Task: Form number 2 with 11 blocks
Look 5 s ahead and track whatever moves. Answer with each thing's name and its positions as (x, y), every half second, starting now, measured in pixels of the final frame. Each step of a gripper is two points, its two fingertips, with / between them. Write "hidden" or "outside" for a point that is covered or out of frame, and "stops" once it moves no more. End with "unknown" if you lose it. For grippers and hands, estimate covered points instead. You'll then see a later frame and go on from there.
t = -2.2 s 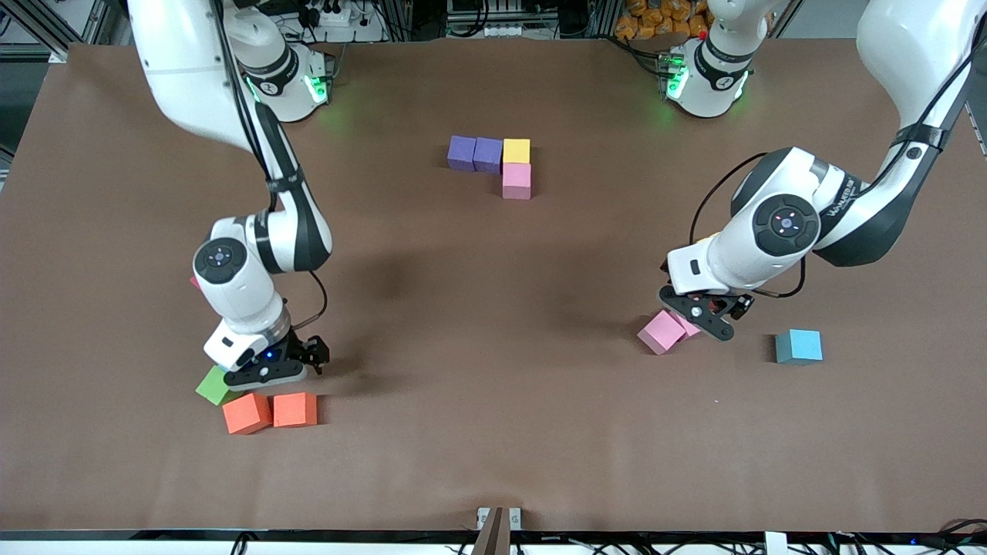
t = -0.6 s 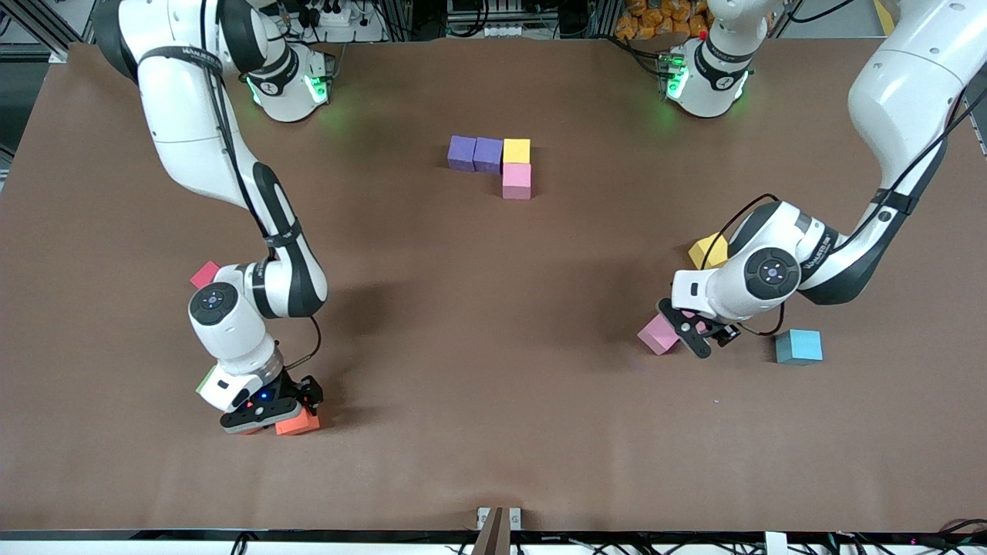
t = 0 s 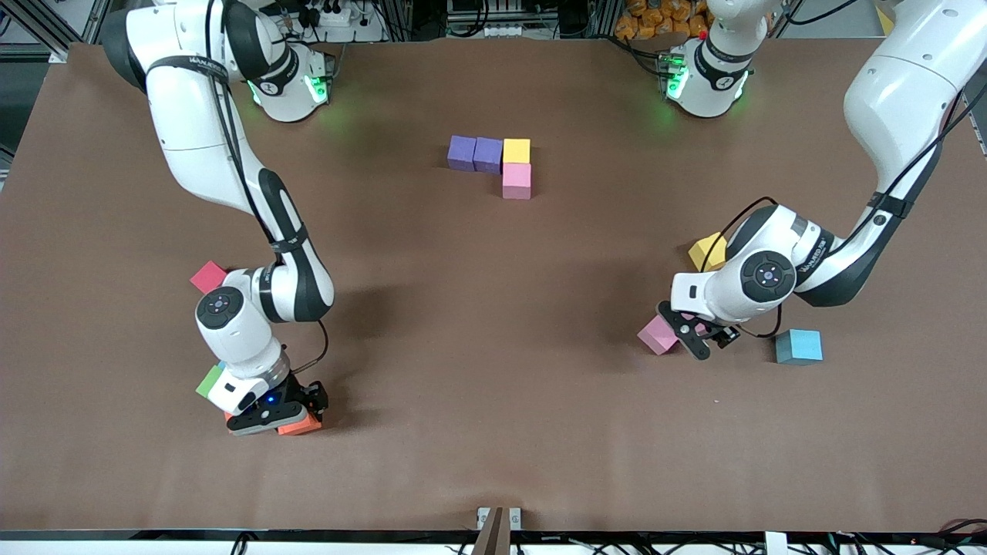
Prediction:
orange block: (299, 416) (312, 413) (334, 396) (351, 364) (386, 324) (447, 281) (490, 228) (505, 207) (510, 208) (515, 206) (518, 205)
pink block: (689, 318) (689, 318) (689, 318) (689, 318) hidden hidden (645, 281) (652, 279) (683, 297) stops
robot's left gripper: (680, 301)/(708, 335) (677, 304)/(704, 337) (676, 306)/(704, 339) (682, 315)/(701, 336) (689, 320)/(709, 340) (692, 302)/(716, 321) (642, 275)/(670, 285) (643, 274)/(671, 282) (677, 295)/(707, 302) stops
robot's right gripper: (278, 429)/(318, 419) (297, 426)/(324, 420) (320, 408)/(345, 402) (336, 374)/(362, 366) (376, 329)/(402, 324) (431, 294)/(456, 290) (481, 237)/(506, 235) (494, 211)/(519, 210) (496, 211)/(520, 212) (506, 211)/(529, 212) (505, 209)/(528, 210)

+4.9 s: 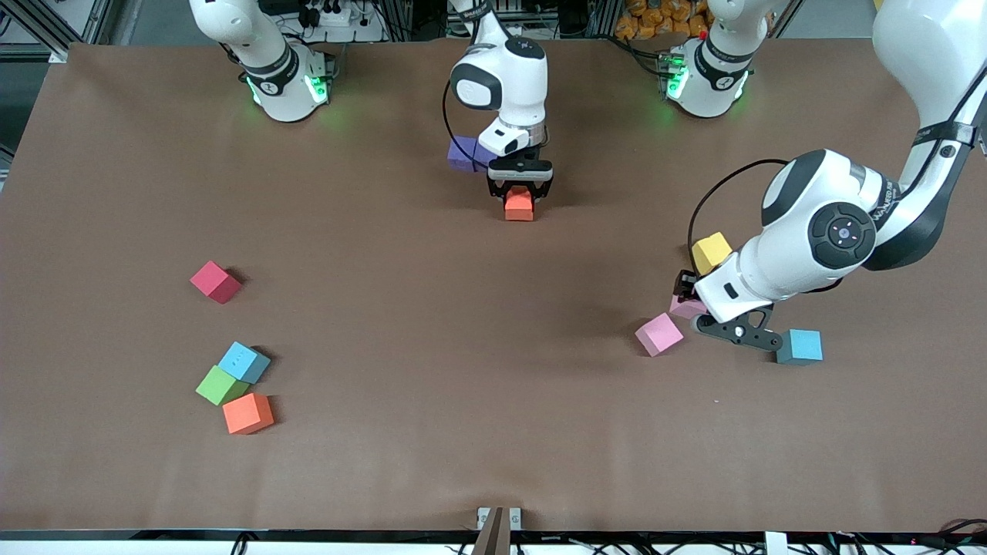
pink block: (688, 302) (687, 301) (686, 300) (679, 296) (665, 292) (635, 282) hidden (554, 244) (508, 210) (484, 194) (479, 190)
robot's left gripper: (681, 299)/(711, 307) (680, 298)/(710, 306) (680, 296)/(709, 304) (676, 295)/(705, 303) (658, 289)/(687, 297) (619, 275)/(648, 281) (585, 261)/(613, 272) (543, 233)/(564, 251) (487, 190)/(500, 210) (474, 179)/(479, 201) (470, 173)/(474, 194)
robot's right gripper: (507, 209)/(530, 209) (502, 211)/(526, 211) (501, 212)/(524, 213) (496, 211)/(528, 213) (491, 222)/(530, 225) (453, 273)/(495, 272) (376, 330)/(419, 317) (288, 360)/(328, 333) (232, 344)/(265, 310) (204, 339)/(236, 306) (217, 367)/(248, 334)

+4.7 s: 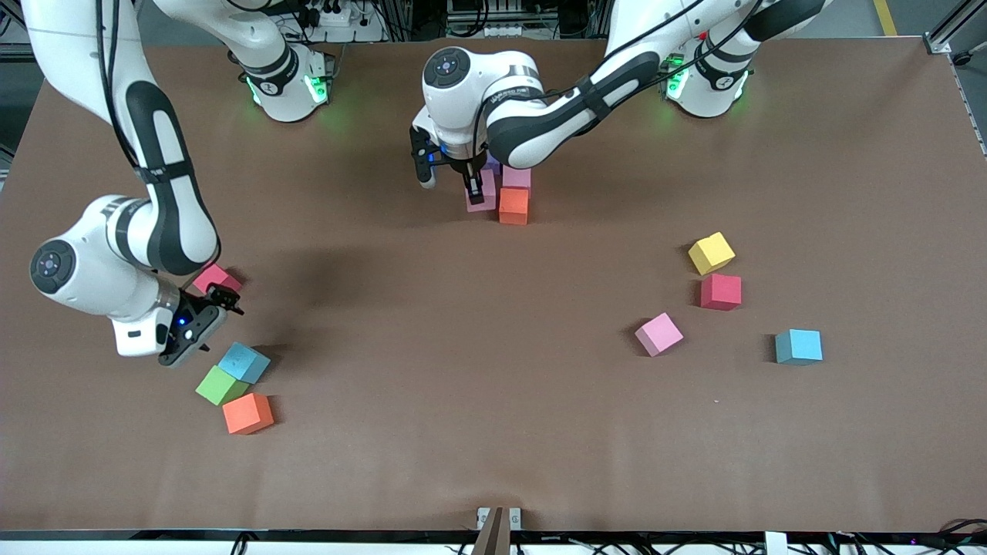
light blue block: (244, 364) (244, 364) (250, 364) (250, 364) (252, 363) (255, 360) (260, 356) stops
robot's left gripper: (471, 177)/(476, 199) (471, 174)/(474, 195) (473, 183)/(473, 205) (475, 185)/(475, 207) (477, 188)/(477, 209) (480, 192)/(479, 214) stops
robot's right gripper: (207, 347)/(239, 314) (228, 373)/(258, 341) (236, 379)/(264, 346) (239, 387)/(266, 353) (244, 388)/(270, 353) (245, 374)/(268, 341) (251, 371)/(275, 339) (253, 384)/(280, 352) (250, 383)/(277, 350) (250, 376)/(274, 343) (256, 373)/(273, 351)

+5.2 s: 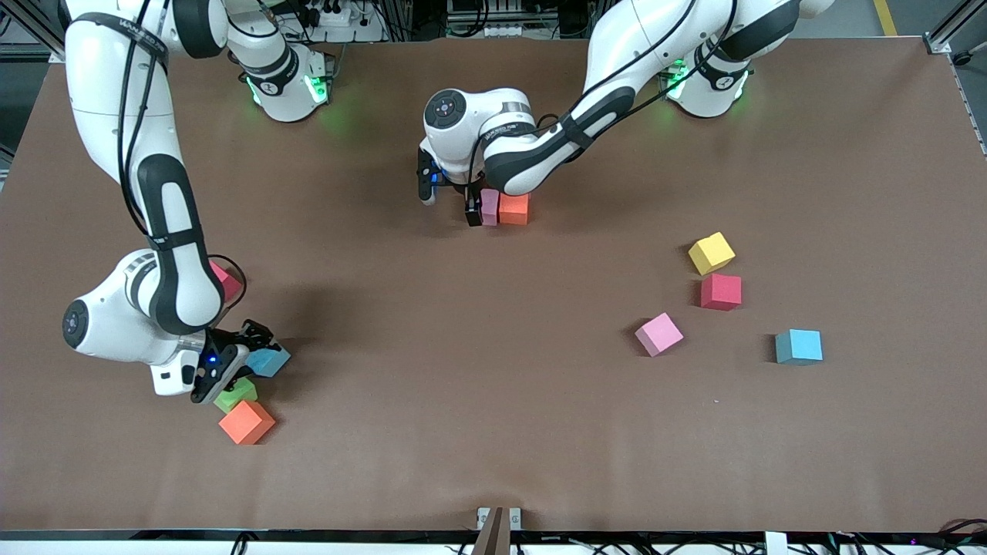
light blue block: (267, 359) (297, 350) (312, 345) (344, 325) hidden hidden (444, 207) (453, 203) stops
green block: (234, 393) (253, 385) stops
robot's left gripper: (475, 185)/(478, 220) (475, 189)/(481, 226) (536, 231)/(557, 270) (635, 273)/(676, 308) (726, 289)/(777, 312) (707, 288)/(755, 299) (698, 281)/(744, 285) (703, 282)/(748, 285) (707, 286)/(751, 289) stops
robot's right gripper: (262, 370)/(279, 348) (294, 361)/(308, 346) (310, 355)/(325, 339) (362, 325)/(372, 304) (413, 285)/(417, 263) (447, 233)/(448, 211) (447, 217)/(448, 196) (460, 206)/(460, 186) stops

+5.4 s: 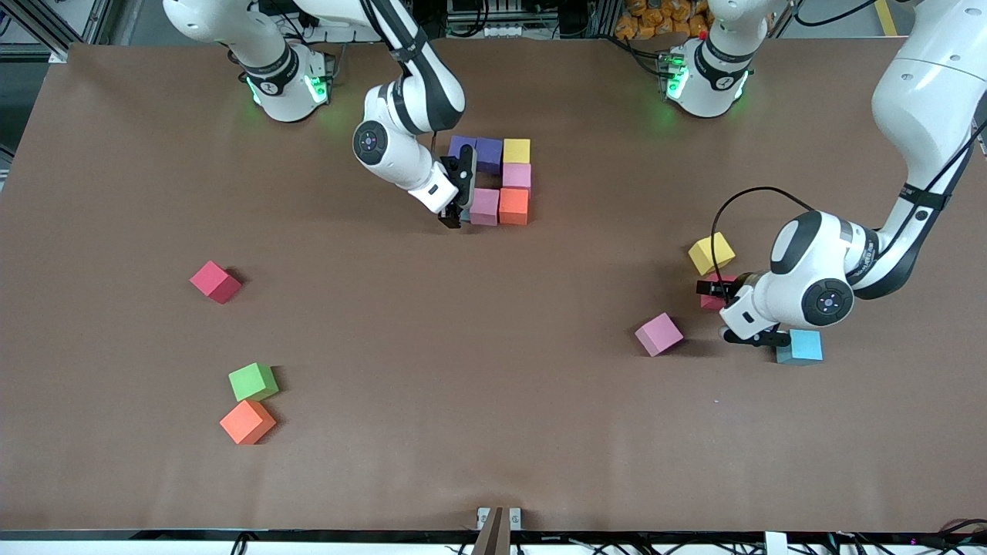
red block: (720, 291) (720, 291) (720, 291) (719, 291) (719, 291) (711, 295) (687, 305) hidden (555, 271) (541, 265) (524, 258)
robot's left gripper: (704, 288)/(745, 290) (701, 288)/(739, 291) (702, 290)/(737, 292) (704, 290)/(735, 292) (704, 291)/(736, 294) (707, 292)/(732, 294) (681, 299)/(706, 303) (611, 285)/(636, 292) (548, 257)/(574, 264) (517, 248)/(542, 255) (503, 248)/(528, 256)
robot's right gripper: (466, 209)/(468, 189) (468, 209)/(469, 189) (463, 223)/(467, 188) (466, 223)/(470, 187) (459, 223)/(463, 185) (410, 266)/(420, 226) (322, 321)/(345, 284) (278, 350)/(313, 324) (235, 361)/(275, 341) (218, 376)/(261, 355) (230, 396)/(272, 377)

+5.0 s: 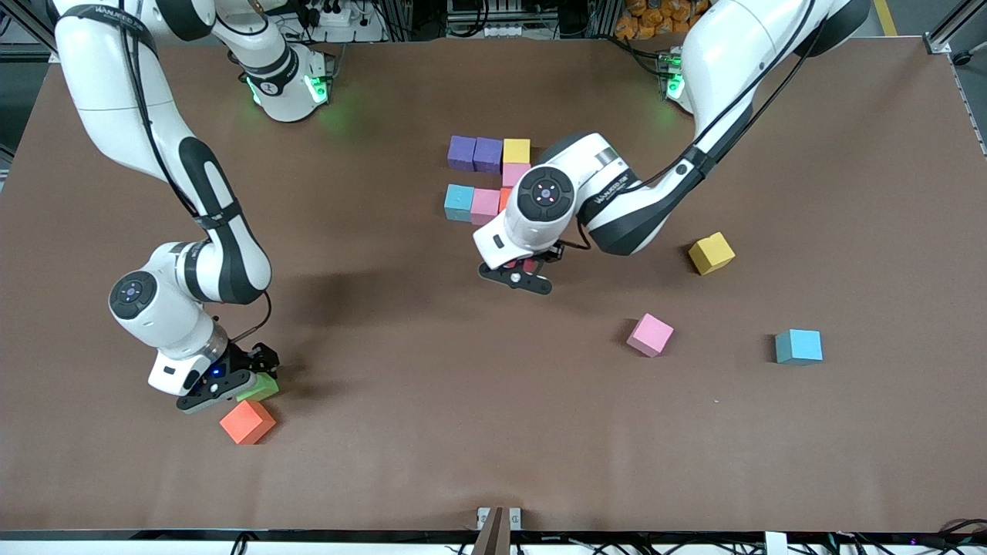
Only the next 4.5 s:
red block: (526, 259) (505, 251) (484, 242) hidden hidden (470, 239) (469, 238) (468, 237) (469, 239) hidden
green block: (254, 384) (256, 384) (259, 382) (280, 370) (307, 364) (321, 367) (330, 369) (335, 367) (339, 365) (349, 360)
robot's left gripper: (505, 249)/(530, 256) (488, 242)/(513, 249) (461, 238)/(486, 244) (448, 233)/(472, 234) (451, 234)/(474, 234) (447, 230)/(471, 232) stops
robot's right gripper: (230, 396)/(272, 377) (232, 398)/(274, 380) (243, 397)/(269, 385) (264, 383)/(289, 374) (296, 373)/(323, 368) (304, 379)/(331, 376) (314, 379)/(341, 376) (318, 377)/(344, 375) (326, 374)/(352, 372) (334, 369)/(361, 368)

